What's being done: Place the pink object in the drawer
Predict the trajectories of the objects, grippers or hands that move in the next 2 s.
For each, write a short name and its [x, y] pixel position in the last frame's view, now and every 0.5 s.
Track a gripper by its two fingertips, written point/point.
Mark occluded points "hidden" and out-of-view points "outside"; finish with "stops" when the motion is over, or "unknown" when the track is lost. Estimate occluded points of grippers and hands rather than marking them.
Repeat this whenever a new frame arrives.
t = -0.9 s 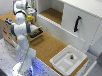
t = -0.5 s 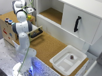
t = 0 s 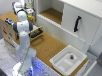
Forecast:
gripper: [26, 17]/[21, 19] [25, 18]/[22, 19] [25, 18]/[23, 18] [26, 19]/[24, 20] [27, 23]/[25, 23]

